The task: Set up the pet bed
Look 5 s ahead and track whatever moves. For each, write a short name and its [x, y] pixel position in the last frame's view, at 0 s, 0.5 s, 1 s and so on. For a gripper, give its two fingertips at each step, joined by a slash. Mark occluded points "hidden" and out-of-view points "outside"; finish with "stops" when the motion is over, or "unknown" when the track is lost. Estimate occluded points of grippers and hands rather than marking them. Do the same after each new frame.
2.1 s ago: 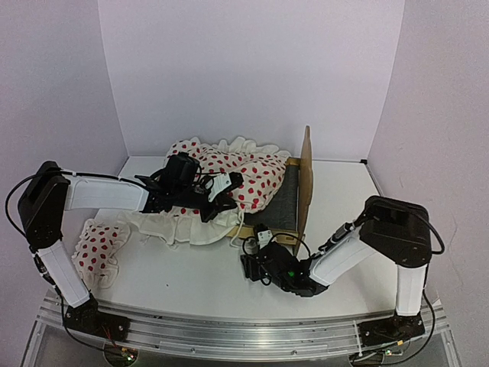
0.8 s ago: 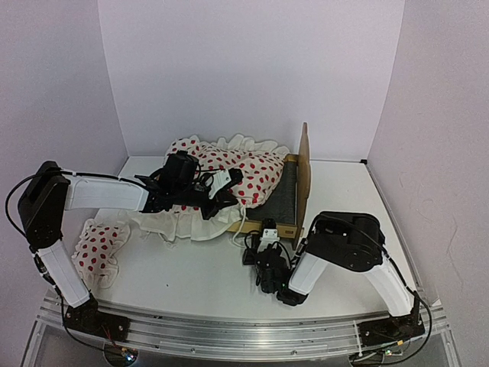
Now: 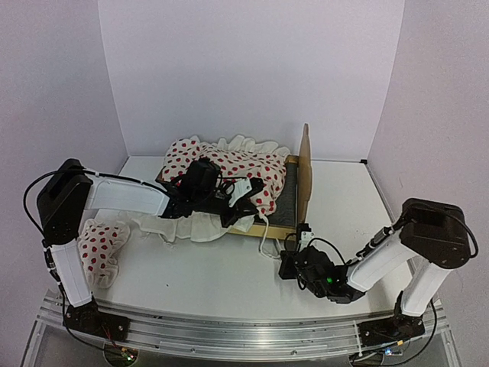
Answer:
robot's left gripper: [256, 211]/[256, 211] [272, 216]/[272, 217] [271, 221]/[270, 239] [260, 216]/[257, 236] [258, 229]/[257, 248] [257, 230]/[256, 249] [258, 228]/[257, 246] [259, 230]/[258, 247] [270, 237]/[262, 261] [276, 243]/[271, 260] [276, 252]/[276, 252]
robot's right gripper: [282, 253]/[282, 253] [289, 258]/[289, 258] [299, 254]/[299, 254] [306, 249]/[306, 249] [309, 266]/[319, 264] [304, 273]/[316, 269] [306, 269]/[306, 269] [306, 280]/[306, 280] [279, 265]/[279, 265] [272, 260]/[272, 260] [273, 257]/[273, 257]

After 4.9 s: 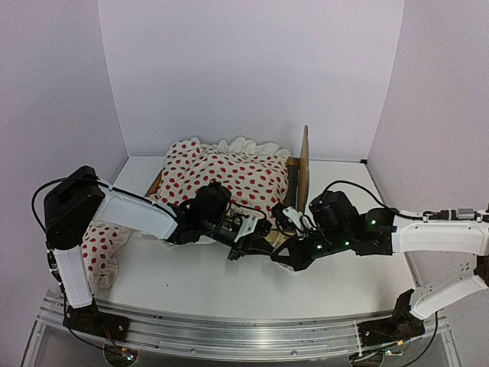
robot's left gripper: [276, 253]/[275, 254] [270, 252]/[270, 252] [262, 244]/[262, 244] [262, 241]/[262, 241] [264, 236]/[264, 237] [269, 242]/[269, 242] [279, 247]/[279, 248] [281, 254]/[281, 254] [283, 252]/[283, 252] stops
robot's right gripper: [272, 257]/[272, 257] [277, 251]/[285, 248] [278, 244]/[285, 244] [275, 238]/[283, 240] [279, 240]/[279, 240] [277, 244]/[277, 244] [274, 248]/[275, 248] [277, 255]/[285, 254] [296, 252]/[300, 251] [284, 247]/[290, 245] [281, 246]/[286, 244]

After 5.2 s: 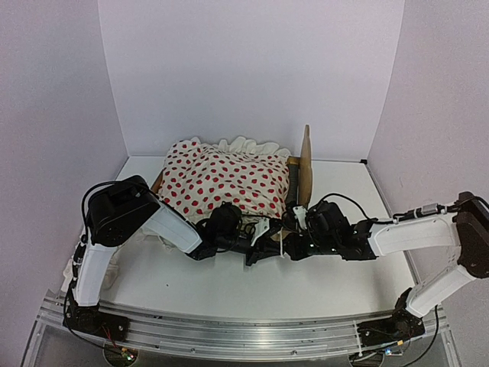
robot's left gripper: [283, 251]/[284, 252] [282, 246]/[284, 255] [276, 236]/[276, 250] [285, 231]/[287, 247] [286, 233]/[288, 246] [286, 237]/[286, 237] [284, 230]/[284, 231] [281, 224]/[281, 224] [280, 221]/[280, 222] [277, 215]/[277, 215] [268, 198]/[268, 198]
robot's right gripper: [280, 245]/[283, 244] [290, 244]/[290, 244] [297, 244]/[297, 244] [292, 233]/[292, 233] [287, 231]/[287, 231] [285, 231]/[287, 231] [294, 266]/[303, 262] [275, 265]/[287, 260] [266, 248]/[279, 246] [286, 252]/[286, 252] [311, 268]/[311, 268]

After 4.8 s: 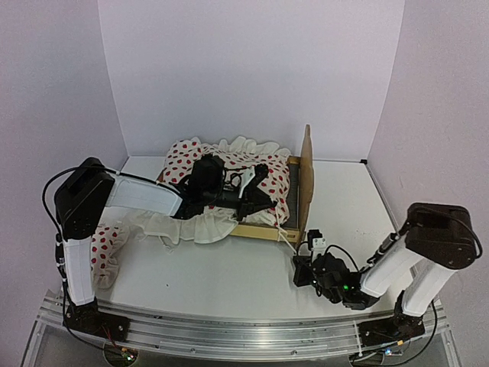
robot's left gripper: [275, 202]/[275, 203] [263, 198]/[263, 198] [261, 198]/[261, 199] [278, 236]/[278, 236] [279, 268]/[279, 269] [267, 271]/[256, 294] [206, 204]/[207, 231] [158, 187]/[170, 206] [162, 211]/[163, 212] [163, 194]/[163, 195] [165, 200]/[165, 201]
robot's right gripper: [295, 258]/[295, 258] [319, 260]/[319, 260] [314, 260]/[314, 260] [314, 261]/[314, 261] [319, 265]/[319, 265] [332, 260]/[344, 263] [288, 206]/[306, 205] [254, 216]/[274, 217] [266, 222]/[267, 222] [282, 213]/[282, 213] [283, 209]/[301, 209]

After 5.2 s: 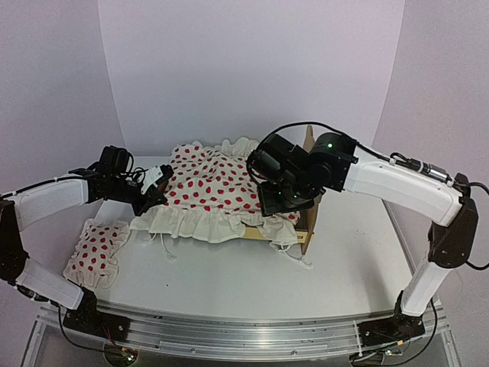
wooden pet bed frame: [244, 196] [244, 196] [244, 196] [244, 196] [244, 196] [244, 196] [244, 196] [244, 196] [249, 196] [252, 194] [253, 204]
large ruffled strawberry-print cushion with ties: [221, 193] [221, 193] [220, 192] [223, 193] [226, 195] [227, 199] [227, 199] [228, 199] [232, 200] [233, 199] [236, 215]
robot's left gripper: [165, 200]/[165, 201] [165, 200]/[165, 200] [166, 199]/[166, 200] [167, 198]/[167, 198] [167, 198]/[168, 198] [162, 197]/[167, 211] [156, 165]/[172, 175] [165, 162]/[178, 167] [191, 176]/[191, 176] [176, 155]/[187, 161] [165, 156]/[179, 165]
robot's right gripper: [264, 204]/[288, 200] [240, 227]/[260, 226] [256, 217]/[259, 217] [264, 208]/[264, 208] [263, 233]/[270, 232] [265, 202]/[283, 201] [313, 165]/[338, 166] [315, 182]/[332, 180] [320, 181]/[328, 181] [323, 182]/[331, 181] [331, 183]/[333, 183]

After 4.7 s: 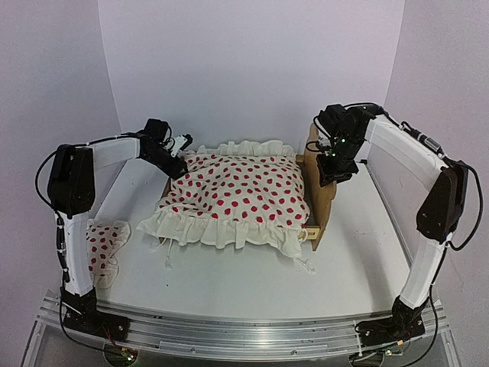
wooden pet bed frame: [253, 193] [253, 211] [248, 217] [240, 213] [232, 208] [230, 206] [239, 207] [242, 207] [242, 207] [238, 205] [225, 196]
large ruffled strawberry-print cushion with ties: [233, 198] [237, 226] [237, 235] [234, 228] [231, 221] [233, 216] [244, 213] [247, 212] [247, 212] [246, 208] [237, 195]
robot's left gripper: [175, 165]/[187, 174] [148, 157]/[163, 167] [125, 184]/[139, 197] [128, 199]/[141, 209] [128, 191]/[140, 196] [145, 212]/[154, 221] [185, 242]/[187, 257] [141, 143]/[153, 154] [159, 133]/[170, 142] [169, 151]/[170, 152] [141, 166]/[143, 166]
robot's right gripper: [323, 185]/[331, 184] [333, 187]/[335, 187] [310, 168]/[313, 165] [291, 139]/[313, 131] [332, 184]/[351, 188] [299, 206]/[315, 211] [283, 175]/[299, 181] [329, 173]/[348, 180] [335, 206]/[351, 215] [326, 228]/[339, 236] [315, 202]/[331, 209]

